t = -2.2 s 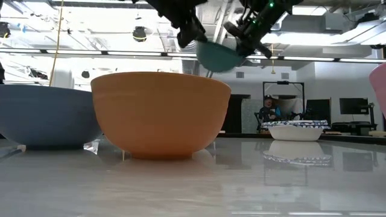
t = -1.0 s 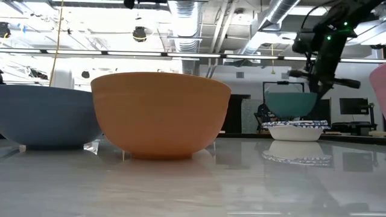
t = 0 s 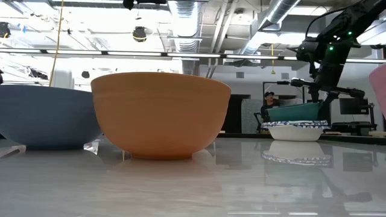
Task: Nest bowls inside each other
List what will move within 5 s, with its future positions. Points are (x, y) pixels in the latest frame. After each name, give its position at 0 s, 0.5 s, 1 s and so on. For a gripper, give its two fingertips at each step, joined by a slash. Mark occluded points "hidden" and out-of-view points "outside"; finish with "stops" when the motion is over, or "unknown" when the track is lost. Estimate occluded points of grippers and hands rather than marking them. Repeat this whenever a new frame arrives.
cream bowl: hidden hidden hidden hidden hidden hidden hidden hidden (209, 61) (221, 22) (221, 18)
robot's left gripper: (166, 2)/outside (165, 3)/outside (164, 7)/outside (170, 3)/outside (168, 54)/(173, 47) (171, 95)/(174, 91) (166, 119)/(167, 119) (171, 111)/(171, 111) (195, 52)/(195, 52) (203, 14)/(203, 14) (200, 17)/(200, 17)
robot's right gripper: (313, 114)/(318, 116) (307, 113)/(321, 116) (308, 108)/(325, 111) (299, 97)/(311, 101) (293, 81)/(305, 87) (293, 80)/(305, 86) (293, 79)/(304, 86) (290, 77)/(302, 83) (264, 47)/(275, 55) (258, 7)/(270, 12) (244, 14)/(257, 19)

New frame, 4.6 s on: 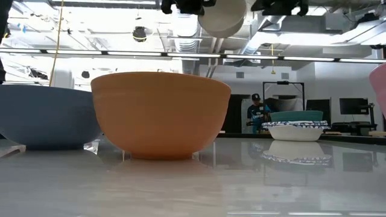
cream bowl: (222, 16) (221, 18) (221, 20) (225, 21) (230, 28) (245, 45) (272, 62) (297, 76) (298, 89) (298, 98) (298, 108)
robot's left gripper: (203, 12)/(203, 12) (200, 17)/(200, 17) (202, 17)/(202, 17) (204, 16)/(204, 16) (211, 18)/(213, 18) (212, 27)/(222, 27) (208, 9)/(219, 2) outside outside outside outside
robot's right gripper: (254, 9)/(266, 14) (243, 13)/(256, 18) (245, 16)/(258, 22) (242, 21)/(251, 27) (249, 34)/(249, 34) (257, 57)/(258, 57) (293, 72)/(294, 72) (315, 87)/(316, 87) (317, 96)/(318, 96) (323, 104)/(323, 104) (316, 110)/(318, 110)

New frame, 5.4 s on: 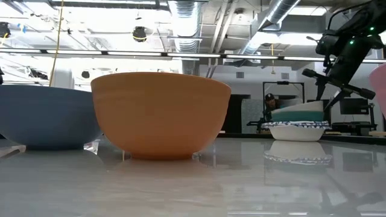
blue bowl: (47, 117) (47, 117) (47, 117) (47, 117) (47, 117) (77, 119) (147, 67) (192, 30) (207, 30) (211, 32) (215, 36)
robot's left gripper: outside outside (127, 14)/outside (97, 56)/(81, 39) (75, 118)/(60, 117) (75, 120)/(75, 120) (145, 67)/(145, 67) (180, 11)/(180, 11) (187, 24)/(187, 24) (193, 25)/(193, 25) (195, 25)/(195, 25)
robot's right gripper: (315, 108)/(325, 112) (308, 84)/(322, 92) (312, 46)/(322, 58) (314, 43)/(323, 55) (314, 43)/(323, 55) (314, 43)/(323, 55) (308, 33)/(315, 46) outside/(285, 13) (254, 15)/(263, 20) (233, 18)/(243, 21) (229, 32)/(239, 35)

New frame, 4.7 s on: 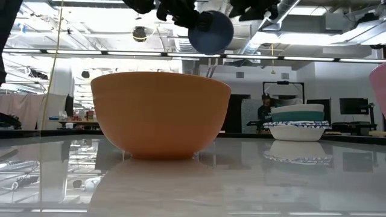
blue bowl: (210, 33) (218, 38) (226, 42) (239, 49) (277, 73) (283, 77) (289, 85) (293, 96) (295, 106) (289, 108) (292, 110)
robot's left gripper: (193, 26)/(193, 26) (195, 25)/(195, 25) (205, 27)/(208, 28) (199, 24)/(207, 25) (190, 19)/(198, 17) (186, 23)/(194, 19) (187, 23)/(195, 17) (187, 25)/(194, 20) (188, 25)/(195, 19) (187, 30)/(192, 22) (167, 52)/(164, 39)
robot's right gripper: (232, 18)/(242, 21) (232, 33)/(239, 35) (240, 44)/(241, 45) (256, 56)/(256, 57) (292, 76)/(292, 76) (293, 84)/(293, 84) (312, 89)/(312, 89) (316, 98)/(317, 98) (312, 100)/(317, 101) (294, 91)/(309, 98) (289, 73)/(305, 83)

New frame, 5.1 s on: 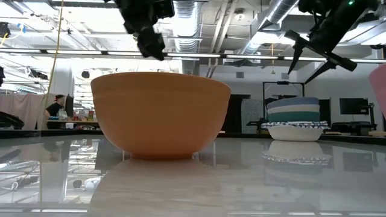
orange bowl: (161, 115) (161, 115) (161, 115) (169, 118) (199, 97) (228, 50) (230, 38) (232, 40) (235, 43) (258, 61) (281, 78)
robot's left gripper: (163, 58)/(158, 44) (160, 62)/(156, 49) (157, 103)/(159, 95) (149, 130)/(149, 130) (192, 97)/(192, 97) (210, 41)/(210, 41) (209, 35)/(209, 35) (214, 34)/(214, 34) (221, 36)/(226, 36) (212, 46)/(222, 47) (202, 63)/(212, 63)
robot's right gripper: (289, 73)/(306, 83) (287, 69)/(304, 80) (286, 67)/(303, 78) (285, 63)/(301, 75) (275, 40)/(287, 55) (260, 22)/(270, 33) (253, 20)/(267, 25) (251, 34)/(260, 39) (255, 48)/(255, 48) (268, 63)/(268, 63) (311, 83)/(311, 84)

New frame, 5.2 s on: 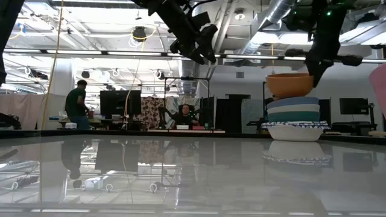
orange bowl: (290, 86) (291, 93) (293, 100) (294, 105) stops
red bowl: hidden hidden hidden hidden hidden hidden hidden (65, 115) (102, 96) (147, 72) (193, 48)
robot's left gripper: (204, 63)/(214, 62) (205, 65)/(215, 63) (194, 68)/(200, 67) (128, 31)/(115, 11) (6, 8)/outside outside outside (43, 115)/(43, 115) (145, 68)/(145, 68) (163, 36)/(163, 36) (179, 45)/(179, 45)
robot's right gripper: (313, 86)/(313, 86) (311, 99)/(315, 100) (301, 92)/(318, 97) (304, 68)/(322, 77) (302, 63)/(319, 73) (298, 63)/(314, 73) (292, 57)/(307, 68) (288, 52)/(302, 64) (272, 25)/(281, 38) (253, 20)/(263, 29) (228, 22)/(240, 29)

